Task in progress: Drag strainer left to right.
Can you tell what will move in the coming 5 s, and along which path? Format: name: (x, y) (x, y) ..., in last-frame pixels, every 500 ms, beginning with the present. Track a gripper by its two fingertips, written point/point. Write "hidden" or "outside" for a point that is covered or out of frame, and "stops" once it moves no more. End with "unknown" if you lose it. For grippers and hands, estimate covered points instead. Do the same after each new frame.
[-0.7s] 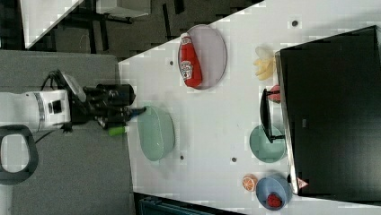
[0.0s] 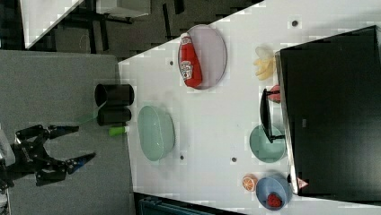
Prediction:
green oval strainer: (156, 132) (156, 132) (156, 132) (156, 132) (156, 132) (158, 132) (162, 131) (174, 129) (187, 127) (199, 126) (213, 127)
robot gripper: (79, 128)/(95, 154) (94, 134)/(104, 157) (111, 135)/(117, 155) (130, 132)/(134, 149) (148, 129)/(150, 143) (156, 128)/(157, 141) (159, 128)/(161, 141) (170, 126)/(172, 139) (182, 124)/(183, 138) (193, 122)/(195, 136) (207, 122)/(209, 137)

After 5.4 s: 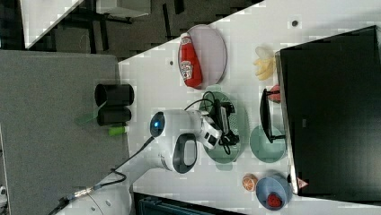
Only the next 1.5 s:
robot gripper: (217, 122)/(219, 137) (187, 118)/(194, 134) (156, 114)/(170, 132) (139, 112)/(156, 130)

